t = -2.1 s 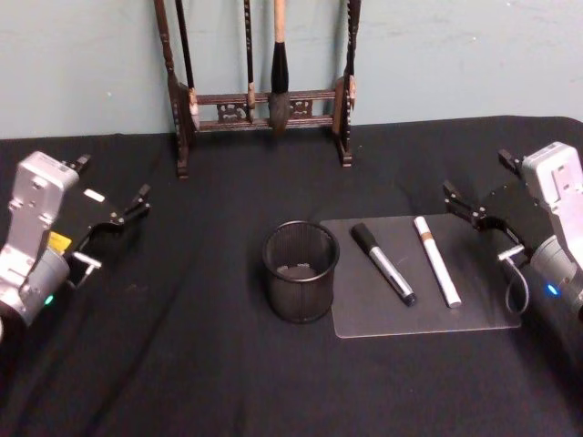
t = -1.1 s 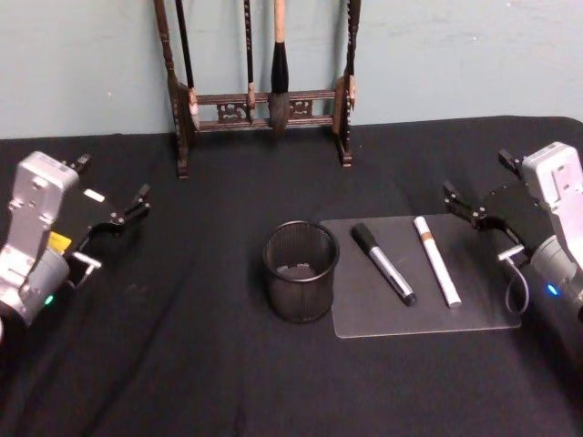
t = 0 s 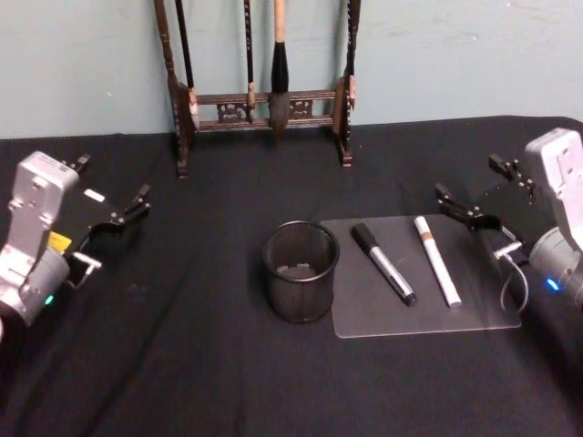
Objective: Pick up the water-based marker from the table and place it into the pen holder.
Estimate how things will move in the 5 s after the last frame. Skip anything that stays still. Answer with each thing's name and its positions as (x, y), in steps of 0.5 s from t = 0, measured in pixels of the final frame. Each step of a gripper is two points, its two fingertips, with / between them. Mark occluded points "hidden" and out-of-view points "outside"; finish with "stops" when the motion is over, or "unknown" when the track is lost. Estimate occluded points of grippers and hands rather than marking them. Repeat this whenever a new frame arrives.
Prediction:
robot's right gripper: (442, 194)/(493, 165) (429, 212)/(477, 185) (414, 233)/(459, 207) (413, 246)/(459, 222) (410, 253)/(456, 232) (407, 258)/(452, 236) (407, 261)/(452, 239) (407, 262)/(452, 240) (414, 257)/(444, 242) (425, 252)/(435, 248) (426, 252)/(435, 248)

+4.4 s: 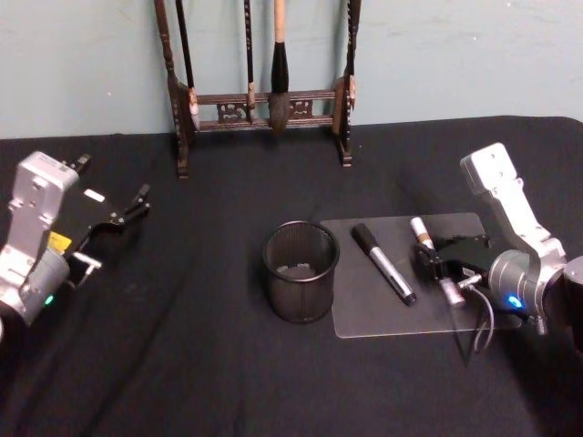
white marker with tan band: (437, 262) (439, 260) (435, 230) (413, 178) (353, 155) (311, 170) (290, 189) (285, 201) (282, 209) (281, 223) (288, 256)
robot's right gripper: (423, 253)/(437, 247) (426, 252)/(435, 248) (423, 232)/(432, 227) (404, 163)/(414, 158) (338, 142)/(347, 136) (296, 155)/(305, 149) (276, 182)/(284, 176) (274, 191)/(282, 185) (271, 199)/(279, 193) (268, 205)/(276, 199) (261, 207)/(281, 193)

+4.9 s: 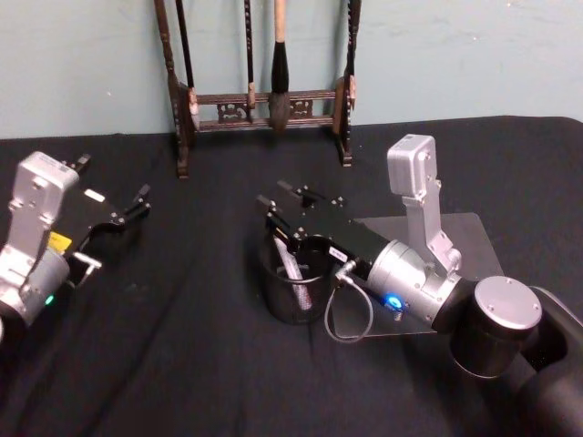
robot's right gripper: (264, 206)/(279, 195) (253, 213)/(289, 187) (275, 194)/(319, 164) (346, 171)/(393, 145) (369, 219)/(413, 193) (363, 245)/(404, 219) (355, 257)/(394, 229) (352, 264)/(390, 235) (352, 269)/(391, 241) stops

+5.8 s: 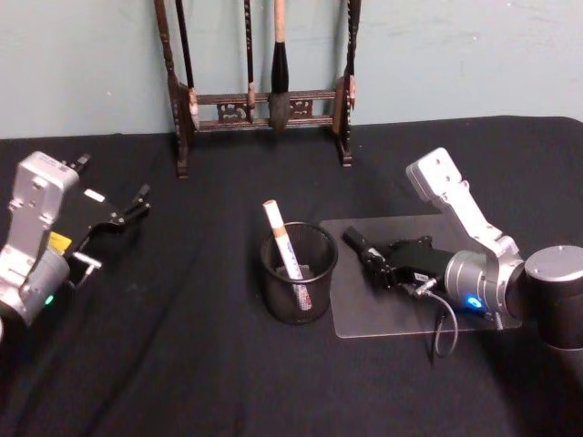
black-capped silver marker: (382, 264) (380, 252) (364, 188) (335, 194) (306, 200) (286, 207) (287, 214) (290, 239) (292, 247) stops
robot's right gripper: (369, 260)/(377, 254) (367, 247)/(375, 241) (350, 183)/(360, 177) (308, 166)/(318, 160) (278, 188)/(288, 181) (272, 202)/(282, 195) (274, 208)/(283, 201) (273, 208)/(284, 200) (261, 214)/(292, 191) (262, 217)/(304, 186) (314, 167)/(360, 139)

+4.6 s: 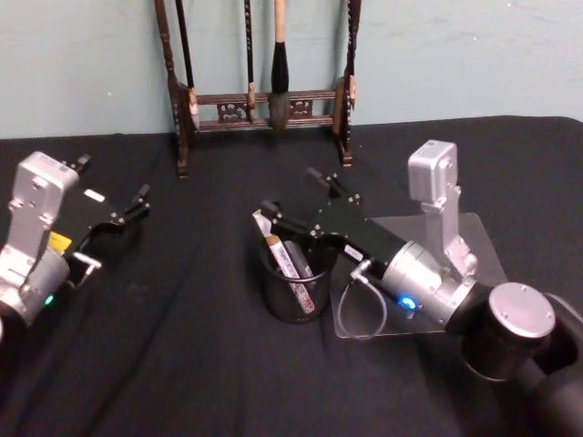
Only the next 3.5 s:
robot's right gripper: (266, 212)/(309, 181) (332, 158)/(379, 132) (391, 172)/(443, 150) (394, 203)/(445, 179) stops

